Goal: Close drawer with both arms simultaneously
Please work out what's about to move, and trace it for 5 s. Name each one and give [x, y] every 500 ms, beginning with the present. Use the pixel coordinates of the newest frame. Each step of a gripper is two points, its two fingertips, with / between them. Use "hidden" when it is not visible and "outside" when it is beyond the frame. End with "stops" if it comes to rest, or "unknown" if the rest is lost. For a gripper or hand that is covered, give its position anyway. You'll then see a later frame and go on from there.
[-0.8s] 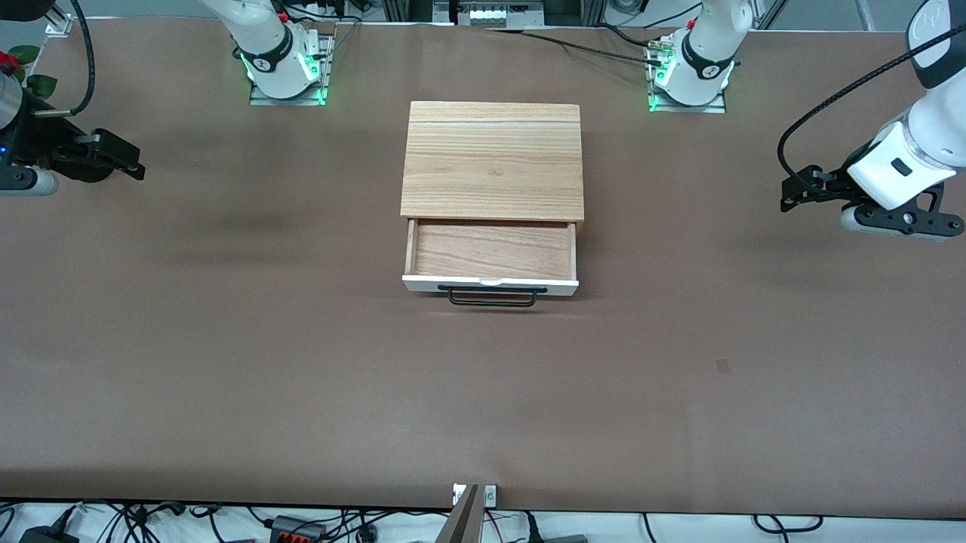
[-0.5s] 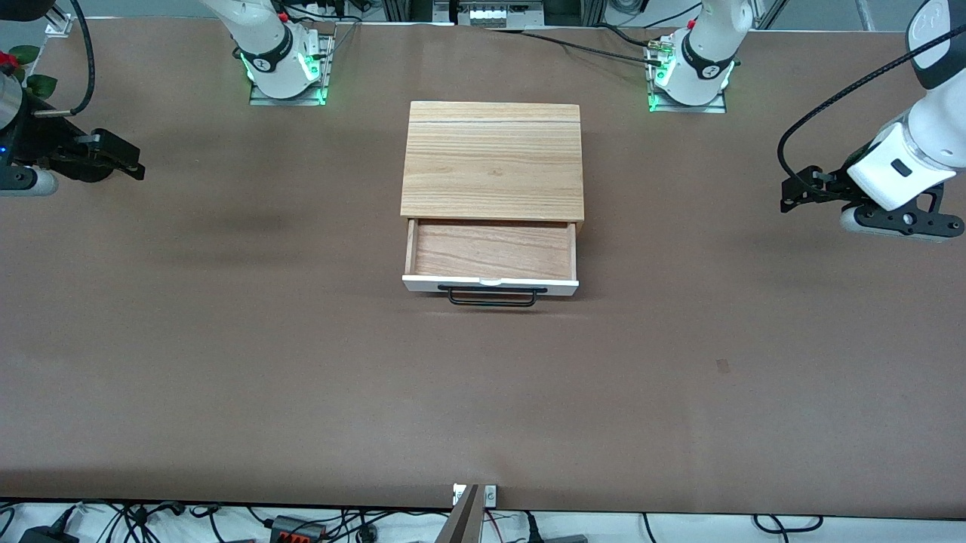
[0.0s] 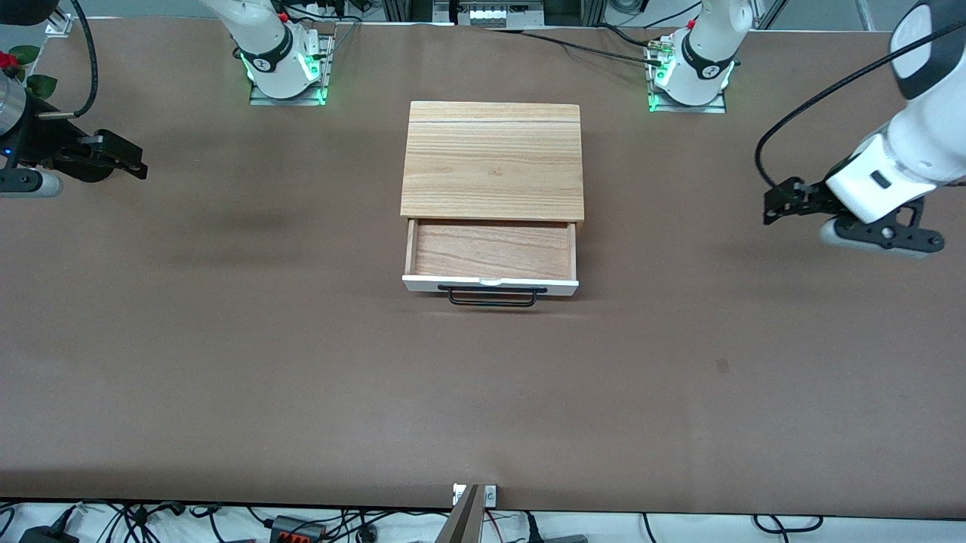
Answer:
white-fronted wooden drawer: [491, 238] [491, 238] [491, 238] [491, 238] [491, 238] [492, 236] [492, 223] [493, 205] [494, 189] stops
robot's left gripper: [765, 221]/[822, 230] [663, 259]/[714, 268] [614, 295]/[661, 306] [575, 300]/[618, 311] [568, 303]/[610, 314] [556, 290]/[597, 301] [558, 278]/[598, 290] [548, 253]/[588, 268] [549, 236]/[587, 252] [553, 232]/[591, 248] [572, 253]/[611, 266]
robot's right gripper: [84, 173]/[143, 173] [107, 190]/[162, 189] [243, 243]/[284, 237] [340, 293]/[375, 288] [385, 302]/[421, 297] [400, 296]/[436, 291] [405, 287]/[441, 281] [408, 263]/[442, 257] [405, 242]/[439, 236] [402, 238]/[435, 231] [394, 245]/[428, 238]

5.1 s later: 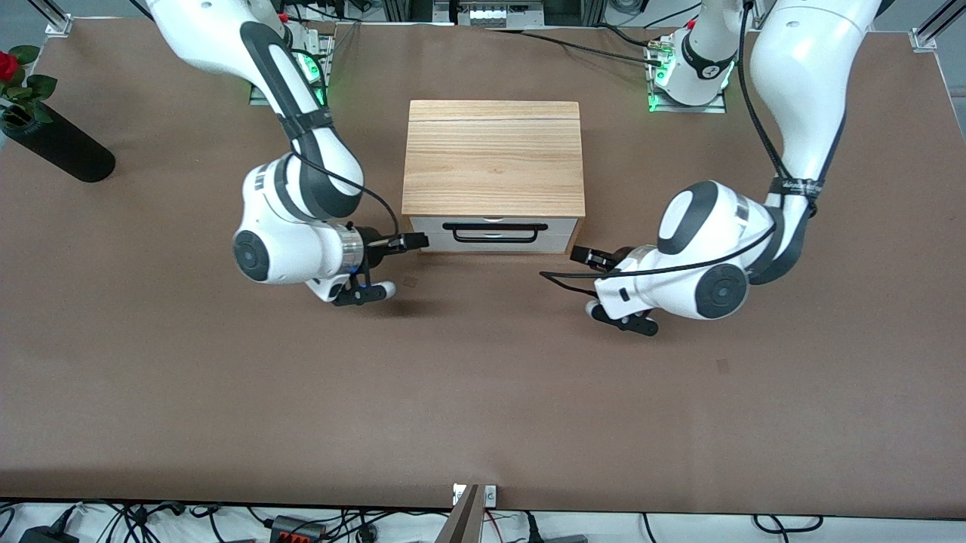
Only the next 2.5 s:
robot's left gripper: [575, 255]/[615, 269] [649, 276]/[694, 287] [750, 269]/[803, 273] [787, 239]/[845, 240] [768, 209]/[825, 210] [770, 209]/[828, 210]
robot's right gripper: [389, 249]/[424, 242] [281, 263]/[327, 253] [148, 225]/[208, 216] [102, 188]/[160, 180] [80, 171]/[139, 169] [72, 169]/[130, 172]

